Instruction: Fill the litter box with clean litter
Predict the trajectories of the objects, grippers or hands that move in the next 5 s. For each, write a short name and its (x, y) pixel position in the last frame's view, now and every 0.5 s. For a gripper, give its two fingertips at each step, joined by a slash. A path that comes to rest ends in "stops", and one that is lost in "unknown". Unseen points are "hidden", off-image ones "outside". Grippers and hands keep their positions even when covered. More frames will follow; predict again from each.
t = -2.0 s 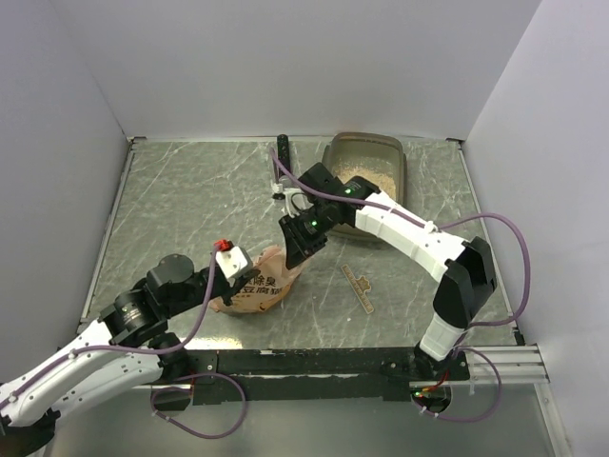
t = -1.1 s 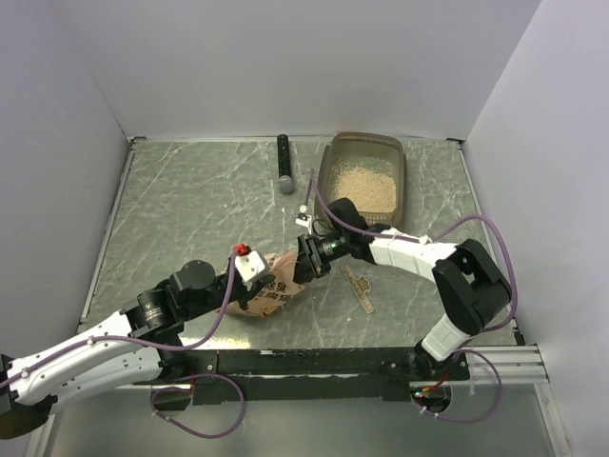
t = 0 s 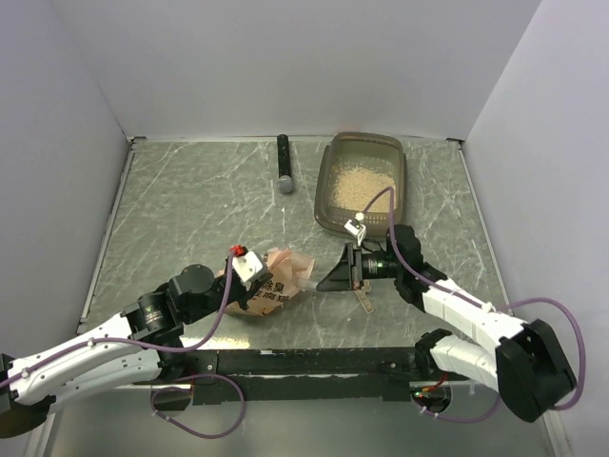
clear plastic scoop: (295, 283) (303, 280) (309, 275) (309, 271) (312, 259) (324, 235) (345, 215) (362, 201) (376, 183) hidden (354, 186)
robot's left gripper: (272, 273)/(272, 273) (270, 272)/(270, 272) (268, 271)/(268, 271) (258, 265)/(258, 265) (255, 263)/(255, 263) (256, 264)/(256, 264) (256, 265)/(256, 265) stops
robot's right gripper: (317, 287)/(318, 288) (326, 290)/(327, 291) (333, 291)/(334, 292) (337, 289)/(336, 291) (339, 279)/(339, 281) (344, 256)/(344, 260) (355, 237)/(356, 241) (365, 214)/(367, 220) (375, 188)/(381, 193) (369, 190)/(376, 191) (365, 194)/(374, 193)

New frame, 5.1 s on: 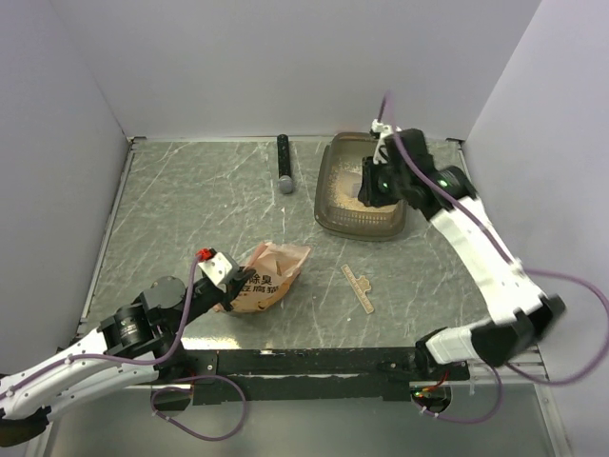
clear plastic scoop: (354, 186) (320, 234) (309, 261) (299, 261) (290, 260) (285, 254) (283, 250) (284, 254) (281, 267) hidden hidden
robot's left gripper: (255, 270)/(255, 270) (259, 271)/(259, 271) (259, 271)/(259, 271) (259, 272)/(259, 272) (259, 272)/(259, 272) (259, 272)/(259, 272) (258, 272)/(258, 272) (260, 274)/(260, 274) (262, 277)/(262, 277) stops
robot's right gripper: (361, 197)/(369, 196) (348, 247)/(353, 243) (334, 264)/(339, 260) (320, 260)/(325, 256) (307, 253)/(313, 250) (298, 242)/(305, 240) (295, 238)/(302, 237) (298, 236)/(304, 233) (287, 263)/(292, 262) (281, 278)/(285, 277) (285, 283)/(288, 283)

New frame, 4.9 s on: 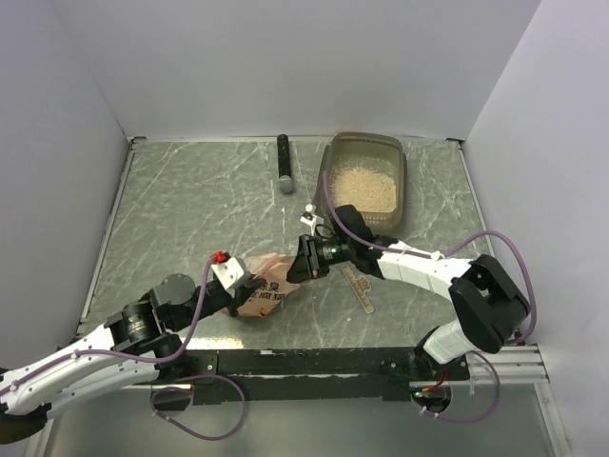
clear plastic scoop: hidden hidden (294, 285) (303, 278) (310, 273) (311, 271) (316, 248) (337, 223) (358, 197) hidden hidden
robot's right gripper: (283, 282)/(287, 282) (294, 283)/(295, 283) (316, 285)/(317, 286) (331, 288)/(331, 289) (340, 284)/(340, 286) (341, 283)/(342, 286) (346, 267)/(346, 270) (353, 245)/(353, 249) (364, 216)/(365, 222) (381, 189)/(386, 194) (378, 185)/(385, 187)

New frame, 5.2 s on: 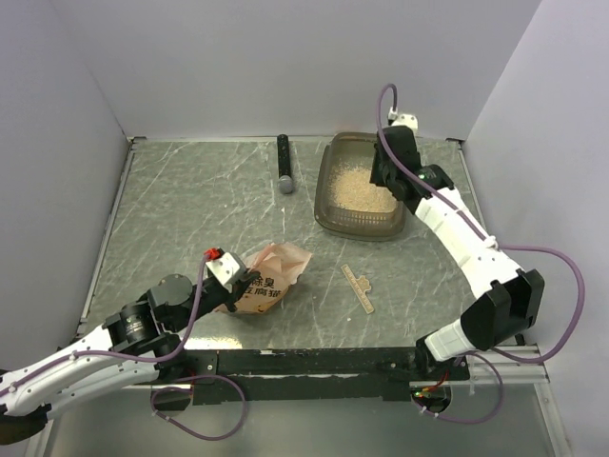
clear plastic scoop: hidden (328, 210) (317, 230) (302, 258) (291, 259) (285, 252) (284, 251) (277, 267) hidden hidden (284, 282)
robot's right gripper: (377, 172)/(385, 173) (354, 200)/(361, 199) (344, 249)/(349, 245) (324, 256)/(330, 253) (308, 253)/(314, 250) (301, 238)/(307, 238) (297, 238)/(303, 237) (287, 258)/(293, 256) (278, 282)/(282, 282) (284, 283)/(288, 284) (304, 282)/(306, 283)

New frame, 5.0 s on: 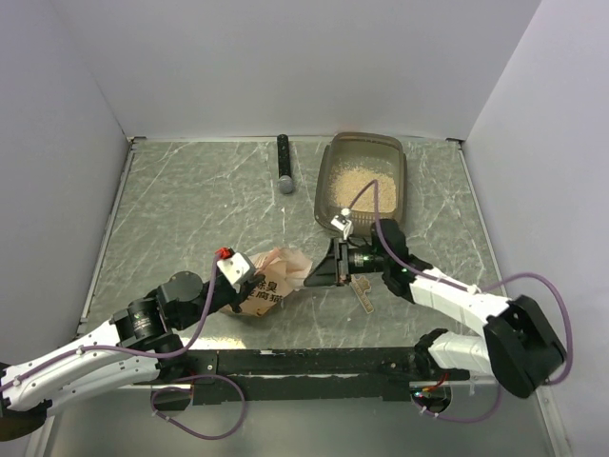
clear plastic scoop: (284, 282) (298, 279) (305, 277) (310, 274) (312, 263) (318, 235) (336, 208) (366, 177) (369, 185) hidden hidden
robot's left gripper: (264, 275)/(264, 275) (264, 275)/(264, 275) (264, 275)/(264, 275) (263, 274)/(263, 274) (261, 272)/(261, 272) (260, 272)/(260, 272) (259, 272)/(259, 272) (259, 272)/(259, 272) (259, 272)/(259, 272) (257, 270)/(257, 270) (250, 265)/(250, 265)
robot's right gripper: (304, 282)/(306, 283) (324, 283)/(325, 284) (333, 286)/(334, 289) (340, 285)/(339, 287) (342, 276)/(342, 279) (344, 251)/(344, 255) (354, 226)/(354, 230) (376, 194)/(377, 199) (377, 185)/(383, 189) (380, 175)/(387, 177) (389, 185)/(397, 187)

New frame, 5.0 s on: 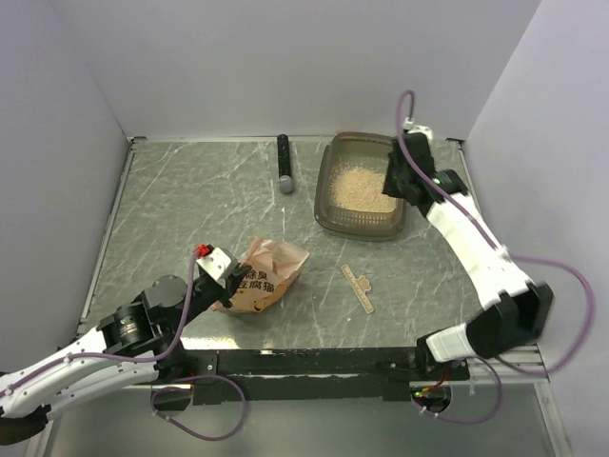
orange cat litter bag: (261, 277) (256, 275) (256, 275) (256, 275) (256, 275) (251, 280) (247, 283) (247, 283) (247, 283) (255, 280) (273, 273)
robot's left gripper: (250, 265)/(250, 265) (239, 261)/(239, 261) (239, 261)/(239, 261) (242, 260)/(242, 260) (239, 258)/(239, 258) (228, 262)/(228, 262) (228, 263)/(228, 263) (226, 264)/(226, 264) (227, 263)/(227, 263) (233, 257)/(233, 257) (280, 244)/(280, 244)
robot's right gripper: (389, 185)/(397, 187) (419, 227)/(427, 230) (414, 247)/(421, 250) (400, 249)/(418, 258) (374, 222)/(395, 220) (327, 256)/(335, 228) (309, 260)/(308, 232) (291, 256)/(286, 229) (278, 252)/(276, 247) (285, 247)/(285, 247) (325, 251)/(325, 251)

